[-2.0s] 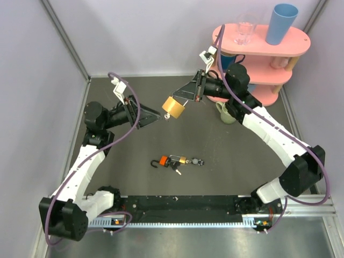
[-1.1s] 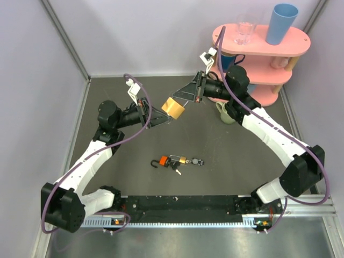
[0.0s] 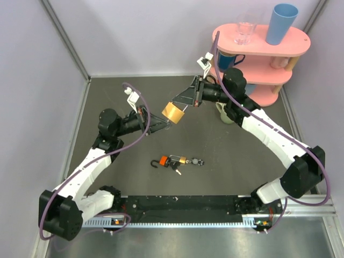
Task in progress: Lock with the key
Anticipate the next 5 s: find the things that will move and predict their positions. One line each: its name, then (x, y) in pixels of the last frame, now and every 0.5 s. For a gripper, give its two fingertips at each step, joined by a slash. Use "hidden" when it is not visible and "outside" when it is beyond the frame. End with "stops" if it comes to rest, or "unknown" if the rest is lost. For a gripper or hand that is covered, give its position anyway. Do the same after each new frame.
large brass padlock: (175, 111) (181, 107) (183, 108) (183, 115) (171, 126) (156, 138) (153, 142) stops
small silver key: (168, 124) (166, 134) (167, 134) (160, 124) (148, 128) (141, 139) (142, 142) (142, 142) (142, 141) (146, 140) (148, 139)
robot's left gripper: (170, 123)/(170, 123) (169, 135)/(169, 135) (169, 138)/(169, 138) (163, 125)/(163, 125) (144, 129)/(144, 129) (143, 141)/(143, 141) (143, 142)/(143, 142) (143, 142)/(143, 142) (143, 140)/(143, 140) (147, 137)/(147, 137) (141, 140)/(150, 133)
robot's right gripper: (172, 99)/(172, 99) (178, 97)/(178, 97) (181, 95)/(181, 95) (181, 104)/(181, 104) (167, 118)/(167, 118) (150, 134)/(150, 134) (147, 138)/(148, 138) (148, 136)/(158, 132) (157, 123)/(170, 117) (167, 135)/(180, 130) (167, 136)/(181, 131)

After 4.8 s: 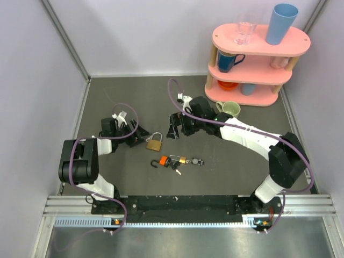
orange and black padlock: (161, 162) (161, 162) (161, 162) (161, 162) (161, 162) (162, 166) stops
black-headed keys on a ring: (175, 167) (175, 167) (175, 167) (175, 167) (175, 167) (171, 176) (166, 184) stops
robot's left gripper: (144, 140)/(151, 134) (140, 139)/(149, 133) (140, 146)/(150, 141) (147, 163)/(155, 159) (149, 166)/(155, 163) (153, 161)/(158, 158) (157, 159)/(163, 156) (153, 157)/(160, 155) (154, 172)/(161, 169) (157, 174)/(161, 172) (160, 171)/(162, 170)
robot's right gripper: (167, 136)/(181, 131) (167, 136)/(180, 131) (168, 143)/(181, 138) (166, 156)/(176, 151) (163, 158)/(169, 156) (164, 163)/(168, 162) (161, 169)/(165, 168) (165, 164)/(170, 163) (172, 178)/(177, 178) (164, 176)/(169, 176) (163, 172)/(166, 173)

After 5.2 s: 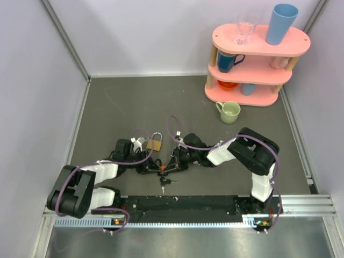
orange and black padlock: (162, 168) (164, 159) (166, 136) (168, 131) (167, 130) (169, 130) (174, 137) (169, 140) (170, 141) (170, 141) (172, 137)
black-headed keys on a ring: (165, 183) (167, 174) (167, 151) (167, 148) (166, 147) (166, 146) (161, 145) (156, 147) (157, 144) (159, 137) (161, 134)
robot's left gripper: (159, 170)/(161, 169) (154, 149)/(161, 147) (154, 141)/(162, 140) (162, 135)/(165, 136) (166, 134)/(167, 135) (169, 132)/(169, 133) (170, 129)/(171, 130) (166, 133)/(167, 134) (168, 134)/(170, 135) (169, 129)/(170, 129) (169, 127)/(172, 130)
robot's right gripper: (165, 172)/(165, 172) (168, 162)/(168, 162) (170, 140)/(171, 140) (172, 137)/(172, 137) (171, 136)/(171, 135) (172, 134)/(172, 134) (174, 135)/(179, 132) (179, 128)/(187, 123) (170, 145)/(175, 138) (171, 147)/(171, 147) (174, 145)/(174, 145)

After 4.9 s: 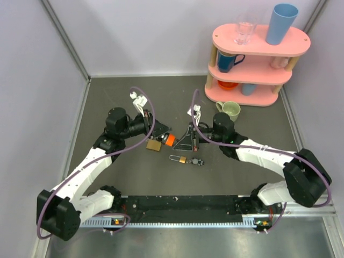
orange and black padlock: (171, 140) (175, 132) (177, 138) (177, 139) (178, 139) (180, 133) (163, 126) (158, 126) stops
black-headed keys on a ring: (160, 137) (163, 129) (163, 136) (164, 138) (166, 138) hidden hidden hidden hidden (144, 131) (144, 130)
robot's left gripper: (170, 128)/(172, 128) (166, 122)/(171, 131) (168, 129)/(170, 142) (173, 134)/(174, 144) (177, 137)/(177, 141) (178, 133)/(179, 135) (159, 125)/(161, 126) (153, 125)/(154, 126) stops
robot's right gripper: (173, 147)/(173, 147) (176, 139)/(176, 139) (180, 146)/(180, 146) (180, 147)/(180, 147) (181, 146)/(181, 146) (178, 141)/(183, 131) (181, 131)/(189, 121) (168, 128)/(173, 124) (164, 122)/(166, 121) (163, 124)/(163, 124) (161, 123)/(161, 123)

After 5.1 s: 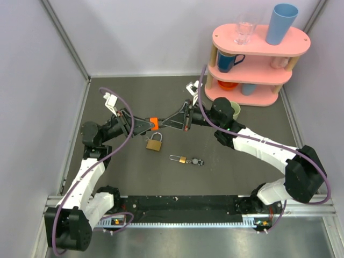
orange and black padlock: (157, 124) (157, 122) (158, 119) (160, 116) (161, 125) (172, 125) (174, 127) stops
black-headed keys on a ring: (144, 130) (144, 128) (145, 125) (147, 122) (149, 131) (156, 129) (160, 131) (157, 134) stops
robot's left gripper: (154, 123)/(154, 124) (155, 121)/(155, 122) (157, 118)/(157, 119) (158, 114)/(159, 115) (160, 121)/(164, 125) (151, 118)/(155, 121) (153, 121)/(156, 125) (157, 124)/(157, 126) (161, 128)/(161, 130) stops
robot's right gripper: (161, 123)/(161, 123) (160, 122)/(160, 122) (160, 119)/(160, 119) (161, 115)/(161, 115) (161, 125)/(161, 125) (176, 124)/(176, 124) stops

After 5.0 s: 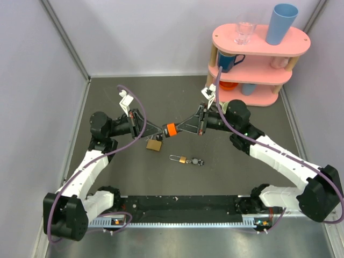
orange and black padlock: (174, 129) (178, 127) (187, 120) (188, 122) (181, 130) (157, 152) (153, 167) (153, 172) (152, 170) (152, 164) (152, 164)
black-headed keys on a ring: (159, 135) (158, 134) (154, 133) (152, 134) (147, 134) (137, 142) (139, 154) (139, 157) (139, 161) stops
robot's left gripper: (162, 130)/(162, 130) (162, 130)/(162, 130) (156, 128)/(156, 128) (154, 128)/(154, 128) (147, 128)/(147, 128) (136, 137)/(136, 137) (137, 149)/(137, 149) (138, 153)/(138, 153) (138, 157)/(138, 157) stops
robot's right gripper: (177, 125)/(177, 125) (180, 126)/(180, 126) (191, 117)/(191, 117) (193, 119)/(193, 119) (184, 126)/(184, 126) (158, 149)/(158, 149) (153, 164)/(153, 164) (153, 170)/(153, 170) (152, 166)/(152, 166) (152, 160)/(158, 154) (149, 157)/(158, 148)

